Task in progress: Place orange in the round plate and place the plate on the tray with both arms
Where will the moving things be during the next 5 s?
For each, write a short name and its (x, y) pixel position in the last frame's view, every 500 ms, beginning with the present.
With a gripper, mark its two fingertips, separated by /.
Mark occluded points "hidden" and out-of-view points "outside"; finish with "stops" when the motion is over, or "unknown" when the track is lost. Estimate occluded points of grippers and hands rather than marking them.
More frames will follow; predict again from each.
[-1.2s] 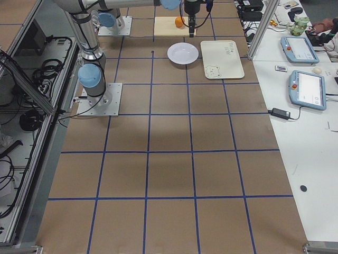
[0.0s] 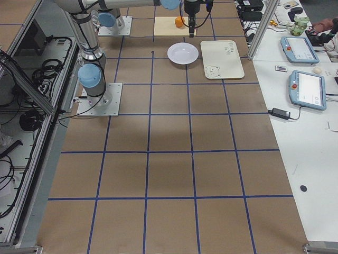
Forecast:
orange: (180, 22) (180, 22) (180, 22) (180, 22) (180, 22) (180, 22) (180, 22) (181, 21) (183, 21) (183, 23) (182, 38)
robot's left gripper: outside outside outside outside outside/(185, 4) (184, 11)/(183, 17) (181, 17)/(181, 24) (179, 20)/(179, 26) (181, 17)/(182, 23) (182, 21)/(184, 27) (180, 35)/(183, 41)

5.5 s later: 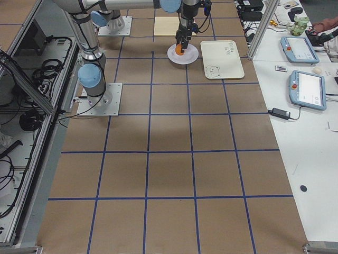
robot's left gripper: (177, 48)/(182, 53) (178, 46)/(183, 52) (182, 22)/(184, 29) outside/(182, 4) outside outside stops
robot's right gripper: (189, 29)/(189, 40) (189, 29)/(189, 40) (191, 31)/(190, 42) (192, 36)/(191, 49) (186, 52)/(186, 64) (185, 56)/(184, 68) (183, 58)/(183, 69) (183, 59)/(183, 67) (182, 59)/(182, 66) (181, 60)/(181, 66) (182, 62)/(182, 63)

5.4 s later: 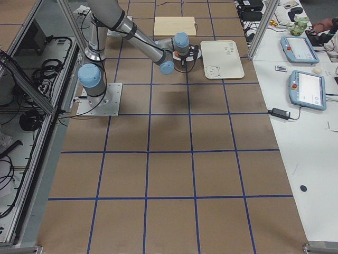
orange: (180, 52) hidden hidden hidden hidden hidden hidden hidden hidden hidden (225, 53)
white round plate: (186, 52) (192, 50) (199, 48) (213, 51) (225, 53) (223, 54) stops
robot's right gripper: (184, 61)/(184, 61) (190, 58)/(190, 58) (198, 54)/(197, 55) (217, 55)/(217, 55) (225, 57)/(225, 57) (223, 58)/(223, 58) (220, 59)/(220, 60) (221, 59)/(220, 64) (221, 61)/(219, 72) (211, 52)/(208, 62) (197, 35)/(195, 45)

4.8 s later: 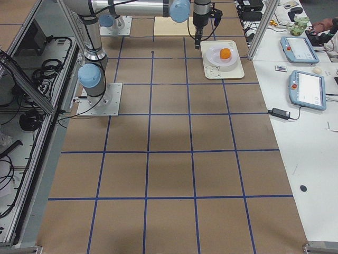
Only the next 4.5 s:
robot's right gripper: (201, 40)/(199, 50) (193, 32)/(191, 42) (191, 29)/(188, 40) (189, 29)/(187, 39) (188, 29)/(186, 40) stops

